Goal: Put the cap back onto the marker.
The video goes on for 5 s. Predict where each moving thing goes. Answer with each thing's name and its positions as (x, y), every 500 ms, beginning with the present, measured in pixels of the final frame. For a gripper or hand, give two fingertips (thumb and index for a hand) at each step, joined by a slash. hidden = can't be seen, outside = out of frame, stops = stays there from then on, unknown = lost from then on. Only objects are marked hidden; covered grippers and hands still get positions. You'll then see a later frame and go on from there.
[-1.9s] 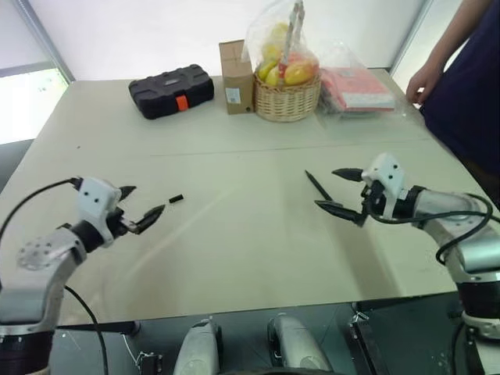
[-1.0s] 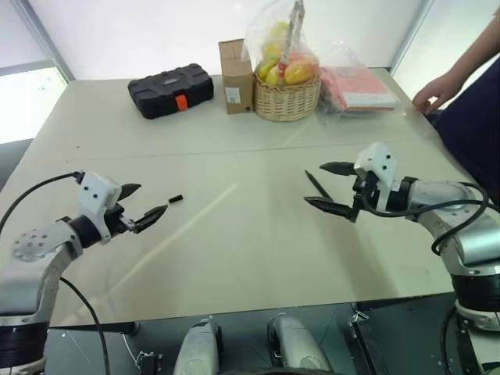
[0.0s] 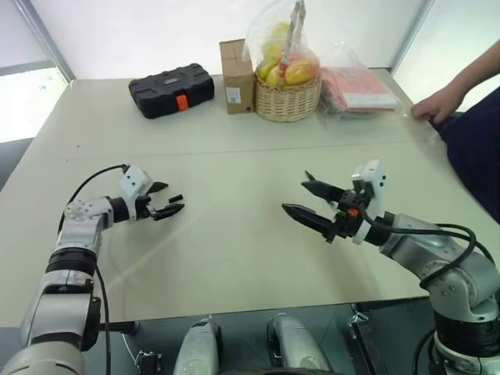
small black marker cap: (177, 198) (175, 199) (178, 197) (186, 191) (187, 190) (189, 187) (191, 187) (205, 191) (219, 195) (226, 198) (230, 201)
thin black marker: (319, 188) (319, 188) (318, 188) (316, 189) (314, 188) (313, 188) (309, 190) (305, 189) (293, 189) (279, 193) (271, 196)
left gripper: (169, 185)/(184, 205) (175, 192)/(182, 201) (181, 193)/(184, 197) (190, 187)/(192, 192) (191, 187)/(194, 191) (193, 184)/(196, 189) (195, 184)/(198, 189) (210, 189)/(212, 193) (224, 193)/(225, 198) (231, 196)/(232, 200) (236, 199)/(236, 204)
right gripper: (301, 184)/(281, 205) (304, 177)/(283, 199) (306, 174)/(290, 191) (310, 172)/(301, 176) (319, 176)/(302, 183) (318, 184)/(300, 191) (310, 187)/(303, 191) (306, 185)/(302, 190) (294, 186)/(292, 191) (282, 190)/(280, 197) (274, 193)/(273, 200)
human hand: (435, 123)/(414, 116) (431, 122)/(410, 117) (429, 121)/(407, 117) (428, 119)/(406, 115) stops

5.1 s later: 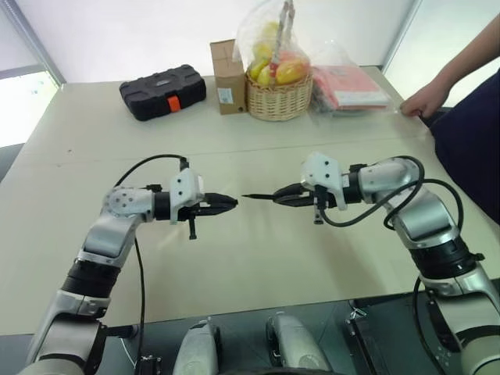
small black marker cap: (230, 202) (230, 202) (230, 201) (230, 199) (230, 207) (229, 207) (231, 207) (232, 211) (233, 214) stops
thin black marker: (270, 197) (264, 200) (264, 199) (262, 202) (265, 204) (266, 204) (263, 207) (260, 210) (257, 212) stops
left gripper: (236, 200)/(236, 205) (236, 200)/(236, 205) (235, 199)/(235, 205) (235, 198)/(235, 202) (235, 205)/(235, 211) (234, 205)/(234, 211) (237, 205)/(237, 210) (237, 208)/(238, 213) (238, 211)/(239, 217) stops
right gripper: (273, 194)/(273, 201) (268, 197)/(267, 203) (269, 196)/(268, 202) (267, 198)/(266, 205) (270, 201)/(269, 207) (271, 201)/(270, 207) (270, 203)/(269, 210) (266, 206)/(266, 213) (262, 208)/(262, 215) stops

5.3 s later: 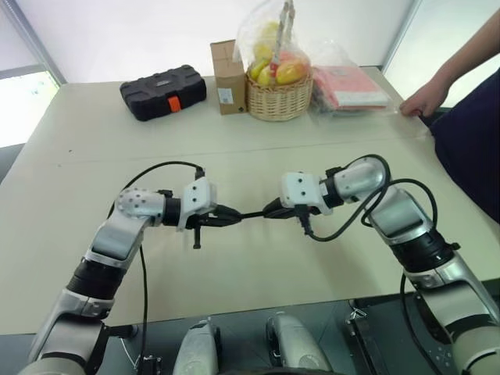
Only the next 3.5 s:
small black marker cap: (236, 216) (237, 215) (238, 215) (252, 205) (286, 162) (347, 155) (352, 167) (357, 180)
thin black marker: (259, 214) (260, 212) (261, 212) (275, 204) (306, 171) (357, 173) (362, 184) (366, 196)
left gripper: (241, 213)/(241, 220) (242, 212)/(243, 218) (243, 212)/(244, 218) (236, 204)/(241, 225) (229, 190)/(241, 224) (234, 181)/(248, 213) (236, 183)/(250, 216) (239, 185)/(252, 218)
right gripper: (263, 209)/(263, 216) (263, 208)/(264, 215) (265, 208)/(265, 215) (279, 201)/(278, 207) (310, 171)/(309, 177) (359, 175)/(354, 178) (364, 185)/(352, 189) (369, 195)/(350, 200)
human hand: (426, 116)/(403, 113) (422, 112)/(402, 113) (422, 109)/(402, 112) (442, 71)/(422, 74) (465, 29)/(446, 32) (469, 25)/(459, 28) outside outside

